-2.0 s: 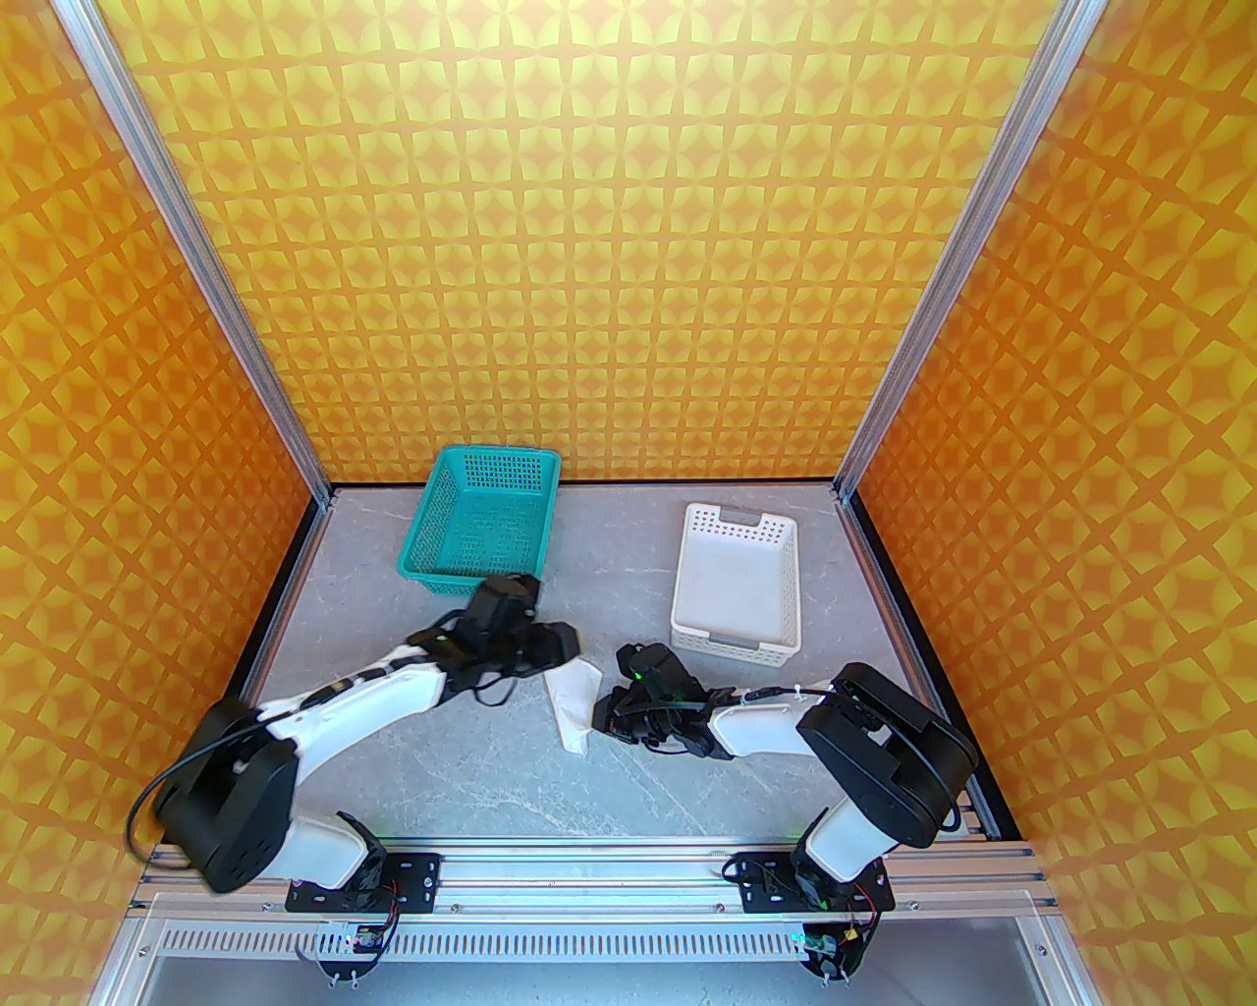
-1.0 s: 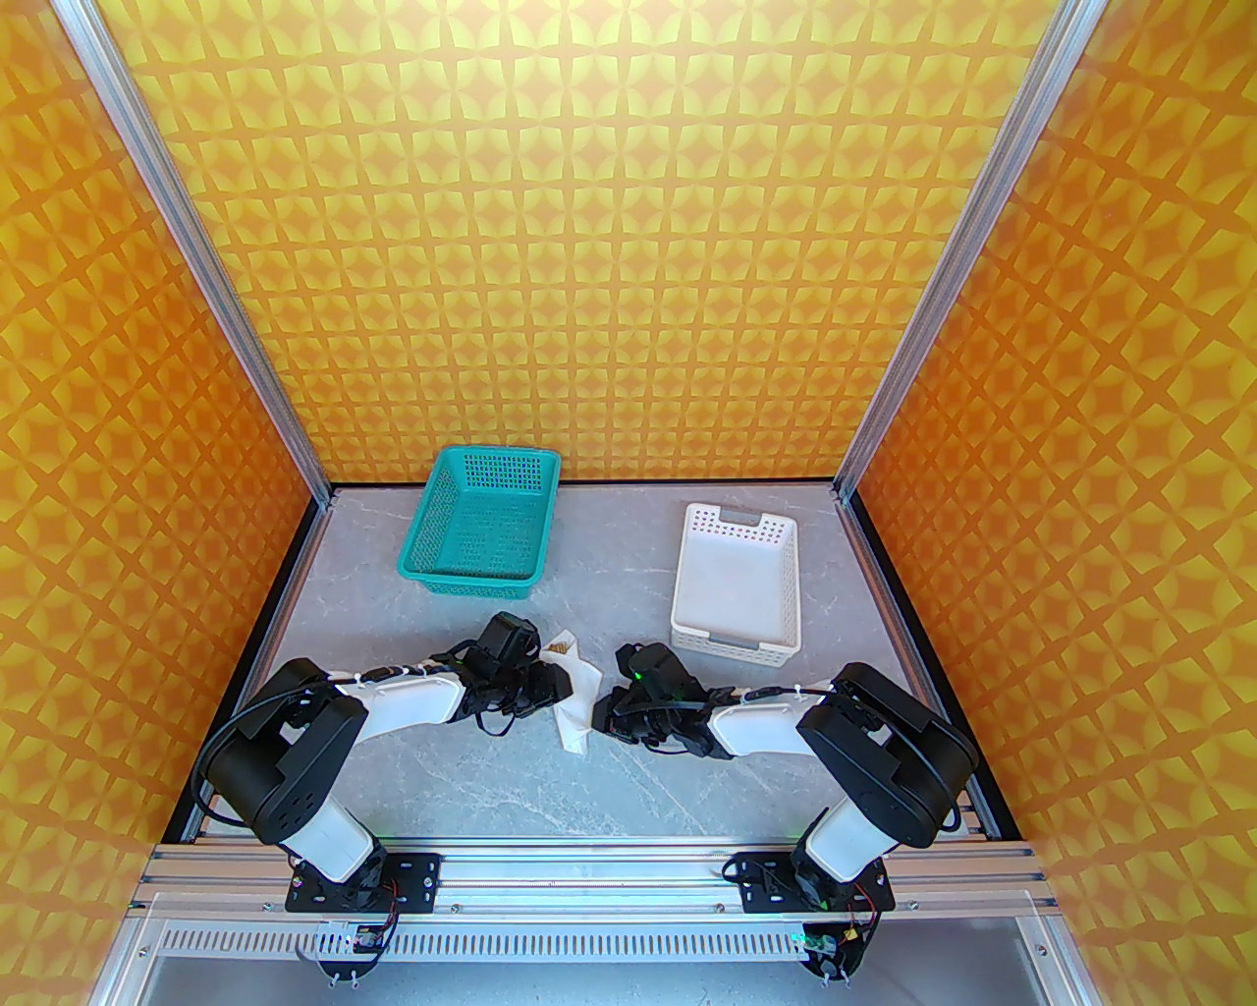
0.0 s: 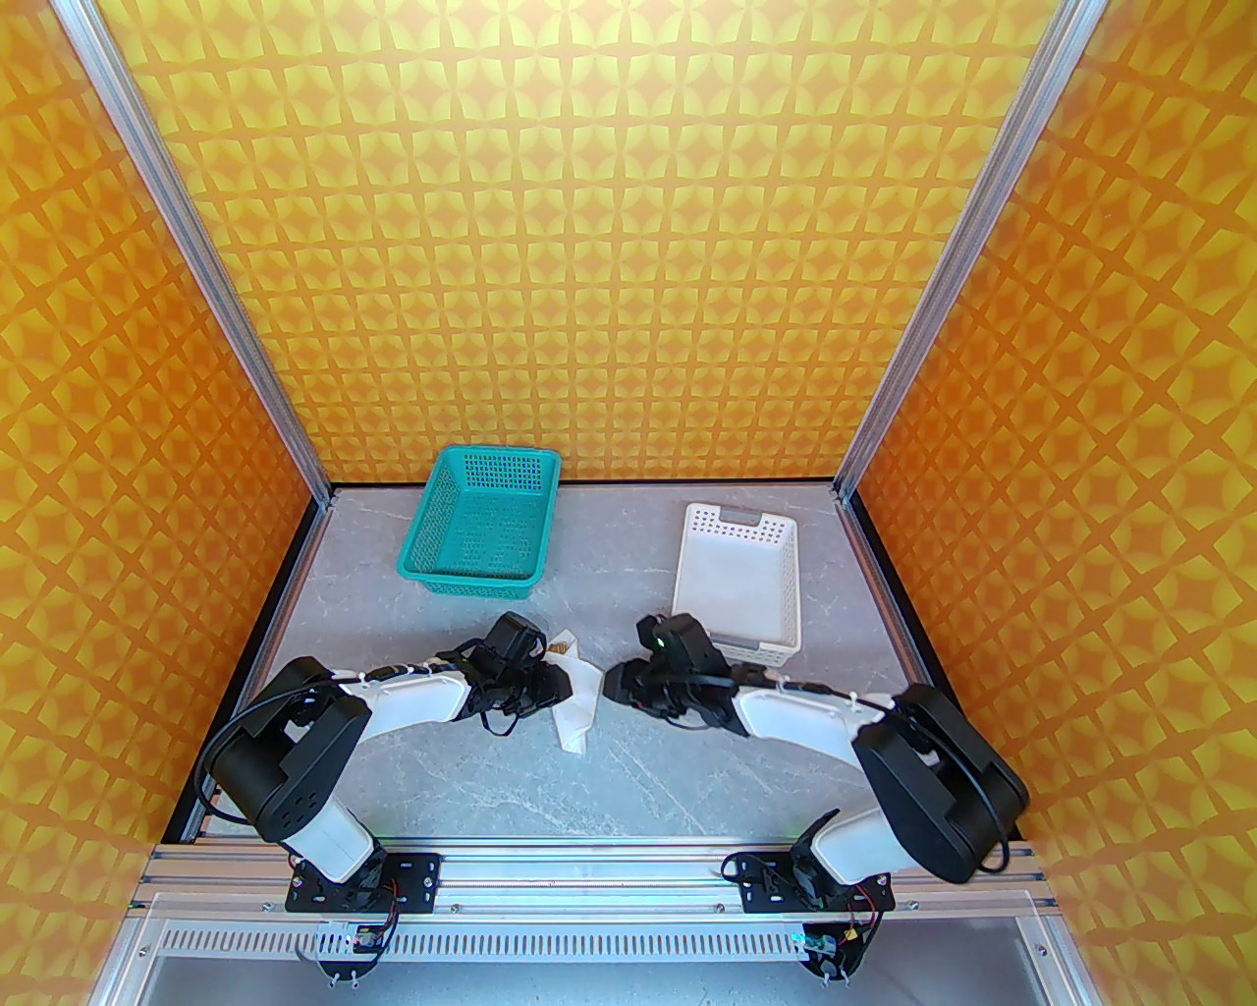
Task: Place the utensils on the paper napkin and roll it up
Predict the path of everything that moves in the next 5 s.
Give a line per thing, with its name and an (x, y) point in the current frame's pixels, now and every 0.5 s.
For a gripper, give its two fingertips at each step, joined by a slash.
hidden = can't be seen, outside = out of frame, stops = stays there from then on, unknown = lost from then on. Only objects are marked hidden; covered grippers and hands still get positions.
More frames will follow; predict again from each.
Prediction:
right gripper: (603, 690)/(605, 680) (583, 668)/(585, 658) (573, 680)/(575, 670) (580, 683)/(581, 673) (586, 685)/(586, 675) (590, 688)/(590, 678) (593, 689)/(593, 680) (593, 690)/(593, 680) (593, 690)/(593, 680) (593, 690)/(593, 680) (621, 656)/(623, 646)

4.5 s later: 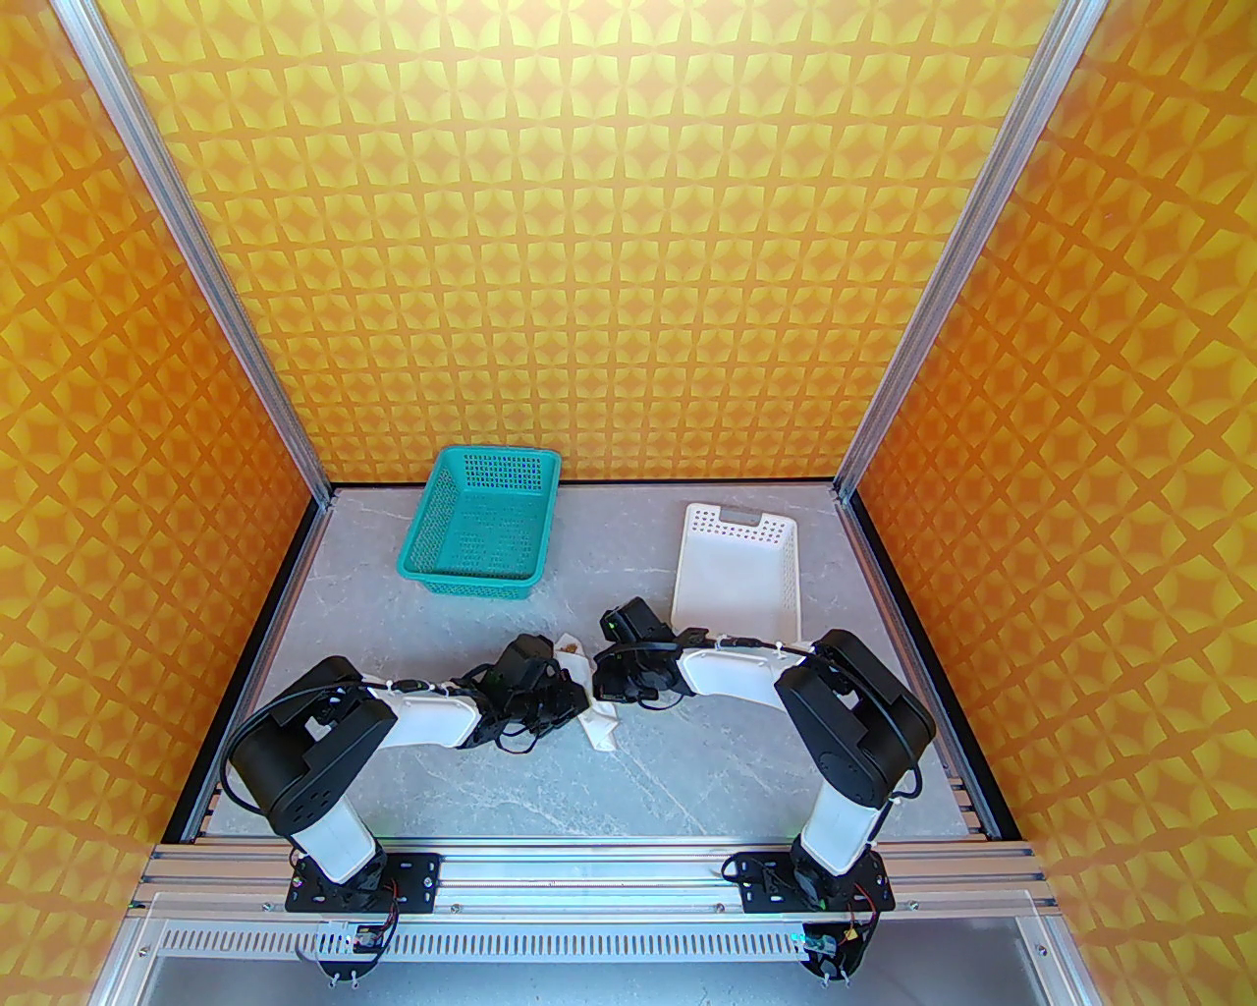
white napkin roll with gold utensils: (585, 692) (572, 686) (532, 597) (536, 585) (540, 585) (543, 584) (545, 586) (548, 588) (551, 589) (547, 592) (540, 596)
left gripper: (589, 701)/(585, 692) (573, 701)/(570, 692) (540, 627)/(536, 623) (544, 617)/(540, 613) (550, 616)/(545, 612) (553, 616)/(547, 612) (551, 618)/(545, 612) (543, 620)/(536, 610) (536, 622)/(528, 608) (538, 619)/(532, 608) (542, 615)/(537, 609)
right gripper: (593, 690)/(593, 680) (621, 656)/(623, 646) (625, 641)/(626, 635) (575, 646)/(591, 617) (560, 642)/(576, 618) (559, 640)/(570, 627) (563, 640)/(569, 634) (567, 643)/(573, 637) (571, 646)/(577, 640) (568, 649)/(574, 643) (562, 653)/(568, 647)

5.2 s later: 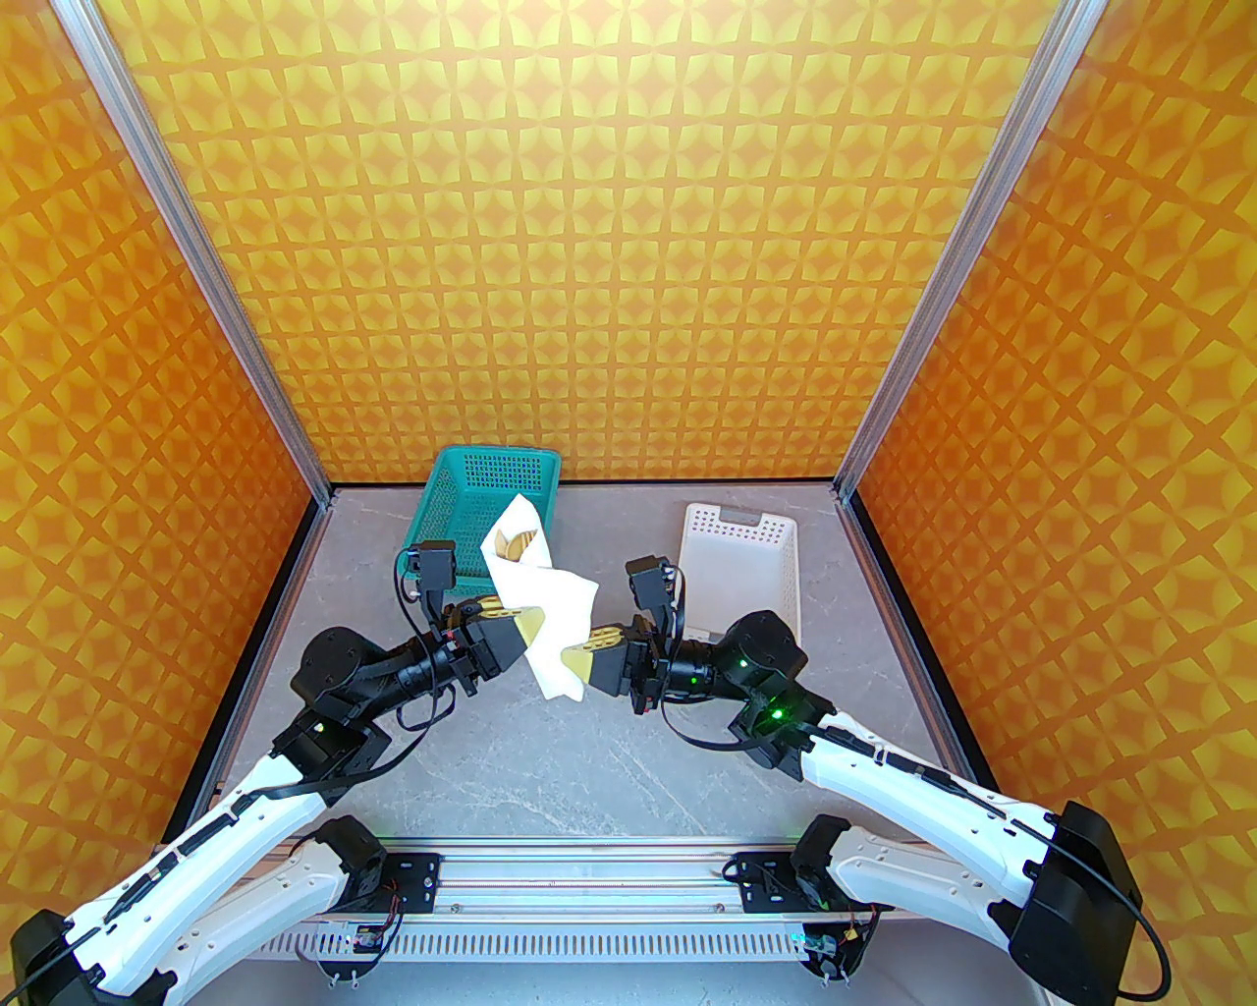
right gripper: (560, 654)/(566, 648) (558, 654)/(564, 648) (581, 641)/(590, 618) (589, 616)/(596, 590) (574, 587)/(579, 577) (588, 587)/(594, 575) (607, 609)/(619, 578) (564, 673)/(577, 641) (559, 670)/(573, 644) (561, 668)/(572, 650) (568, 669)/(572, 660)

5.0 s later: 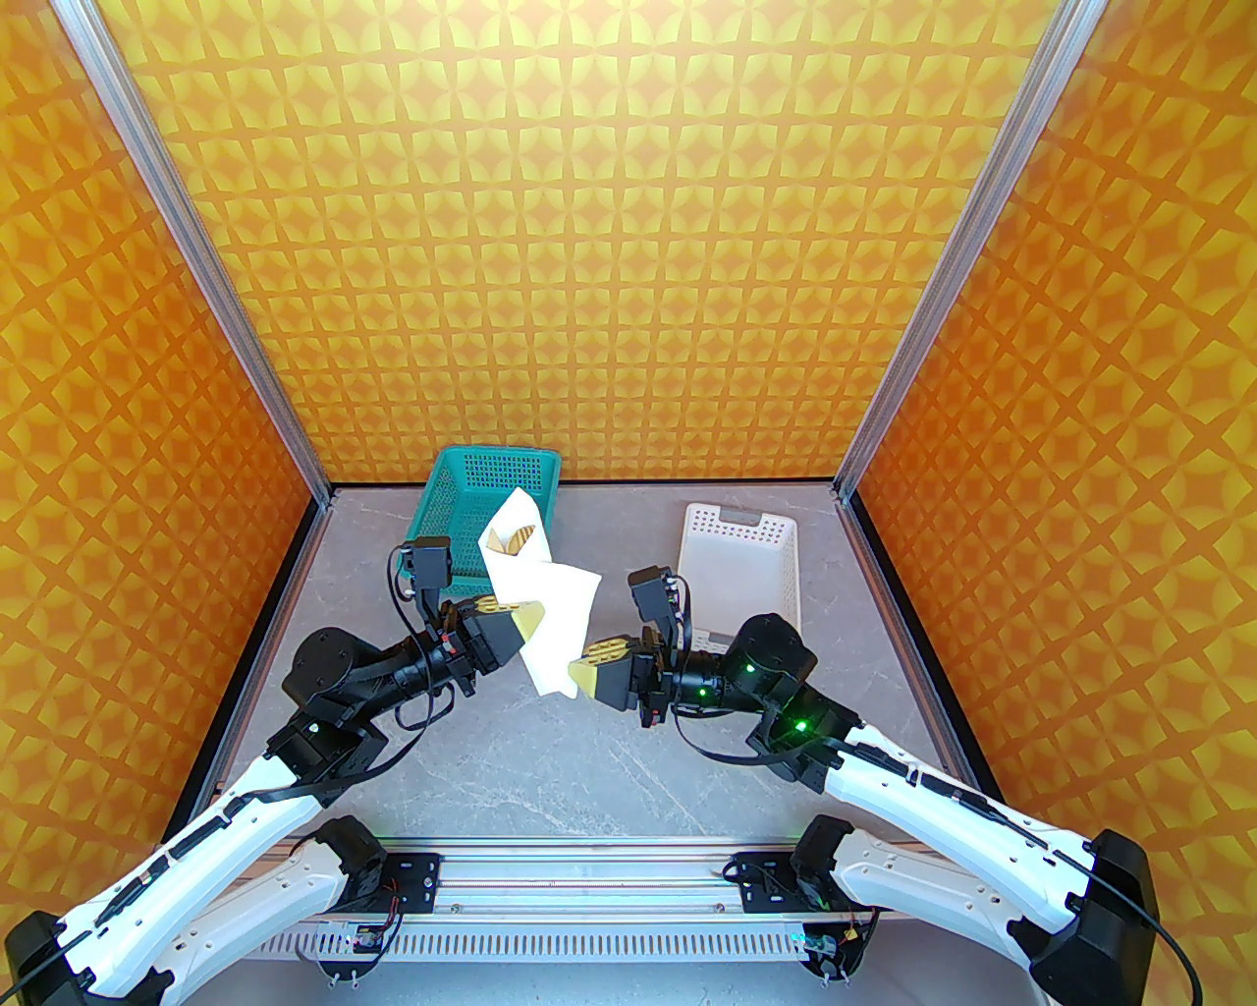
right gripper: (568, 668)/(572, 660) (575, 677)/(583, 664) (575, 666)/(583, 639) (574, 653)/(583, 612) (571, 644)/(582, 596) (565, 638)/(579, 595) (560, 647)/(574, 604) (549, 648)/(563, 607) (544, 647)/(560, 607) (562, 657)/(575, 617) (589, 671)/(596, 630)

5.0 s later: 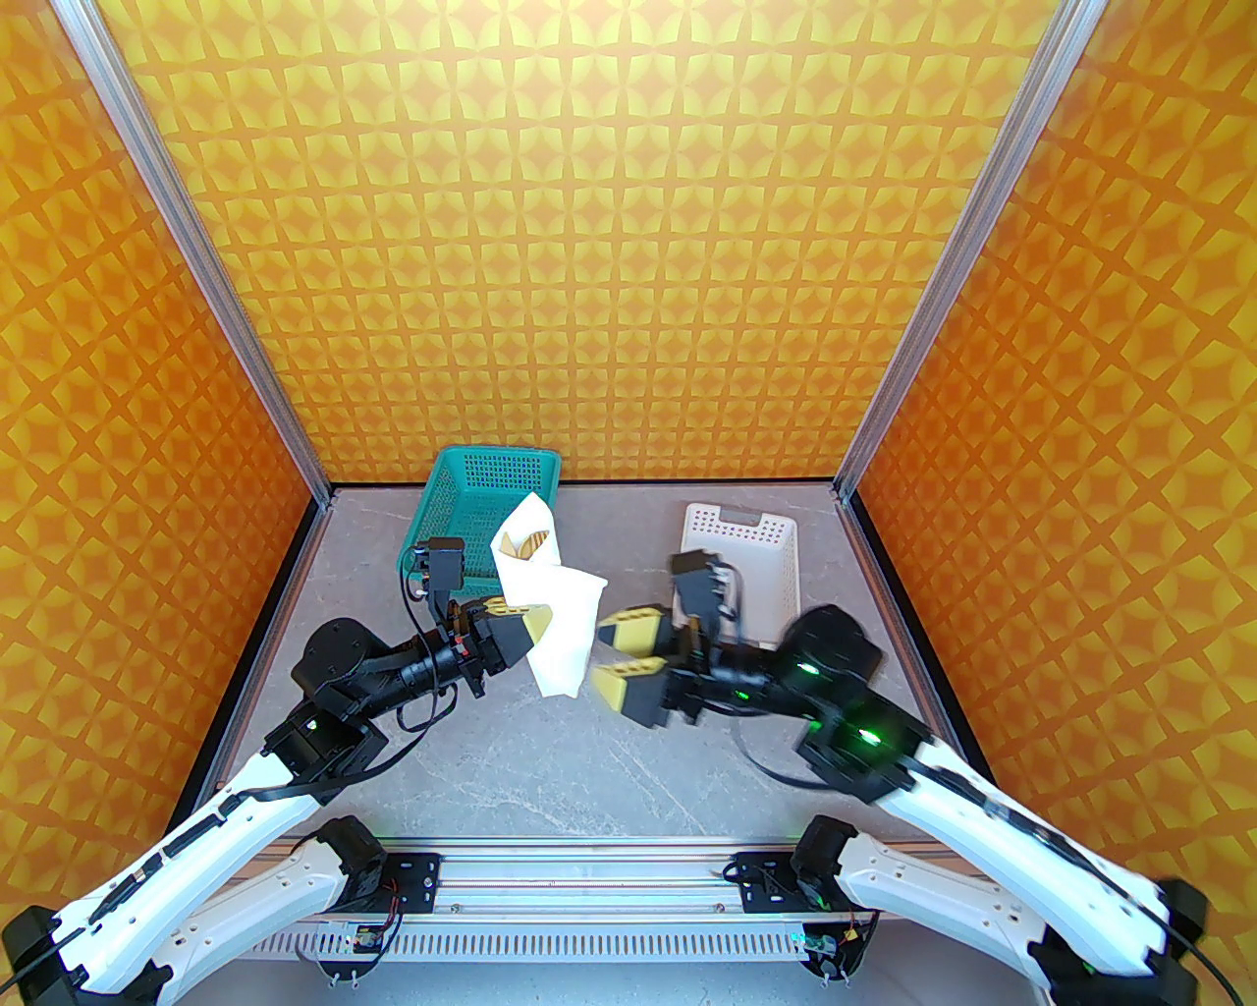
left gripper: (554, 611)/(548, 607) (554, 611)/(548, 607) (554, 611)/(548, 607) (554, 611)/(548, 607) (554, 611)/(548, 607) (554, 611)/(548, 607) (554, 611)/(548, 607) (550, 621)/(541, 605) (544, 633)/(532, 603) (536, 637)/(521, 595) (542, 622)/(524, 584)
right gripper: (591, 672)/(597, 631) (573, 662)/(581, 629) (568, 658)/(579, 625) (561, 653)/(573, 623) (554, 651)/(567, 624) (547, 650)/(562, 625) (540, 649)/(557, 626) (542, 644)/(556, 627) (548, 639)/(557, 628) (552, 637)/(558, 630) (541, 644)/(548, 636)

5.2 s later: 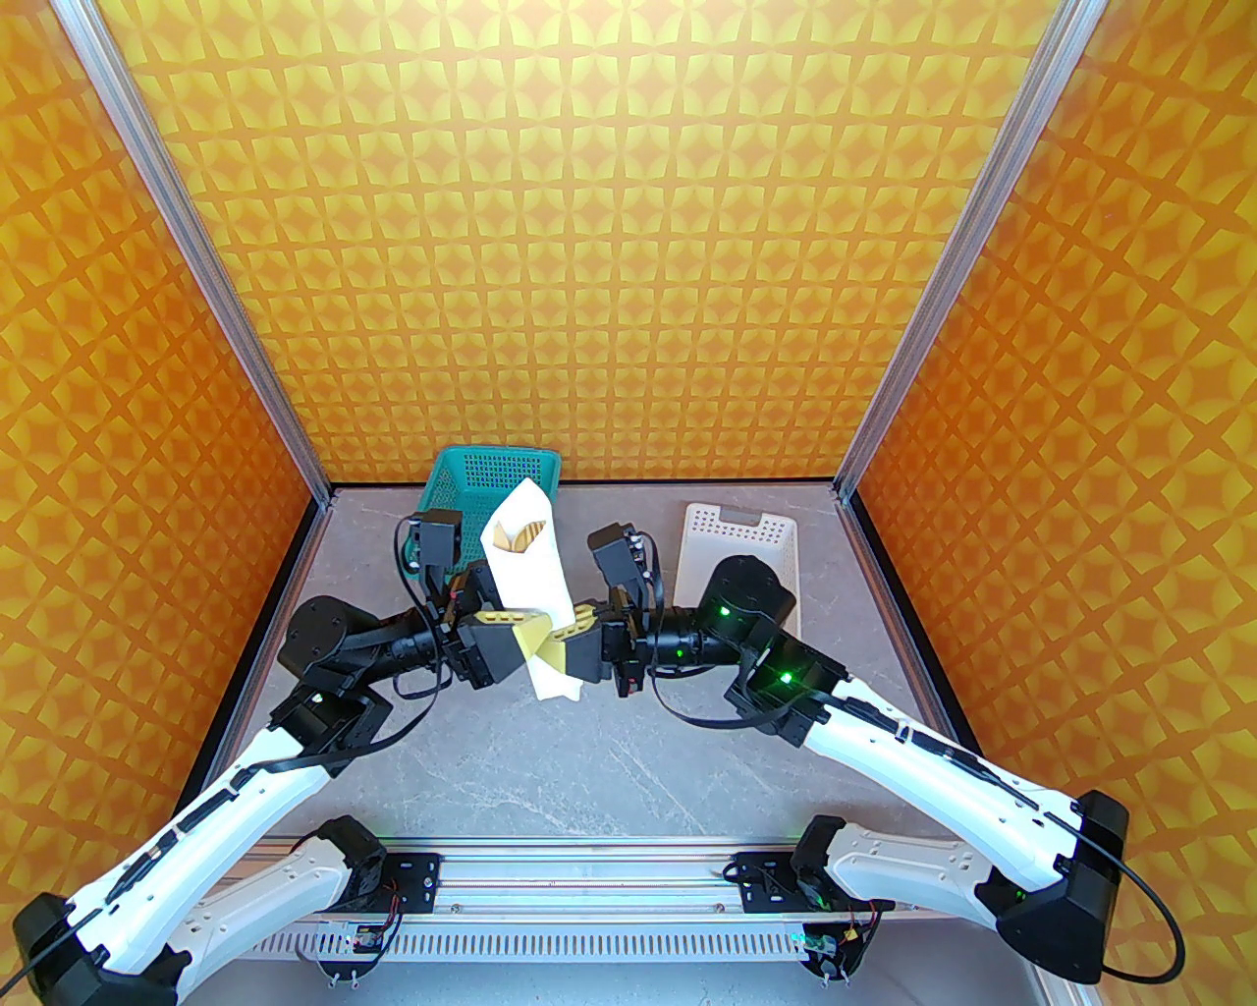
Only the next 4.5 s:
white napkin roll with gold utensils: (532, 588) (528, 584) (540, 582) (548, 583) (552, 585) (542, 575) (526, 555) (522, 526) (490, 474) (476, 463)
left gripper: (552, 619)/(530, 584) (562, 611)/(538, 584) (560, 605)/(547, 591) (562, 601)/(555, 595) (565, 600)/(559, 597) (554, 591)/(548, 587) (538, 571)/(532, 567) (529, 538)/(525, 534) (497, 482)/(494, 478) (481, 465)/(479, 461)
right gripper: (534, 646)/(542, 639) (532, 641)/(540, 633) (539, 636)/(546, 630) (544, 636)/(550, 630) (553, 639)/(565, 617) (599, 649)/(627, 599) (629, 671)/(667, 612) (617, 691)/(662, 647) (604, 695)/(651, 663) (594, 697)/(641, 668)

